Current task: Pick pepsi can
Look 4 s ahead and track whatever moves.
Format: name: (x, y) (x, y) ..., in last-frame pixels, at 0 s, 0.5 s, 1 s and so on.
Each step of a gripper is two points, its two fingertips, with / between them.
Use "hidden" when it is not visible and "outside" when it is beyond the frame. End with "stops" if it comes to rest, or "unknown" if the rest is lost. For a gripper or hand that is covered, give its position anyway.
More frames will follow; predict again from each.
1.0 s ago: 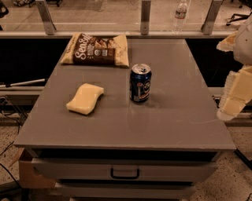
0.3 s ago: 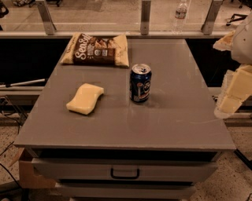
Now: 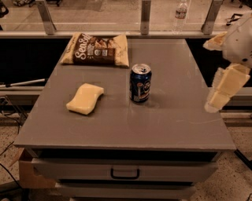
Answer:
blue Pepsi can: (141, 83) (141, 83) (141, 83) (141, 83) (141, 83) (139, 85) (139, 85) (144, 78) (149, 69)
robot gripper: (204, 46)/(210, 109) (176, 51)/(182, 105) (159, 53)/(164, 103) (148, 54)/(153, 101) (142, 57)/(146, 99) (139, 66)/(140, 93) (139, 68)/(139, 90) (143, 60)/(144, 83) (148, 50)/(150, 74)

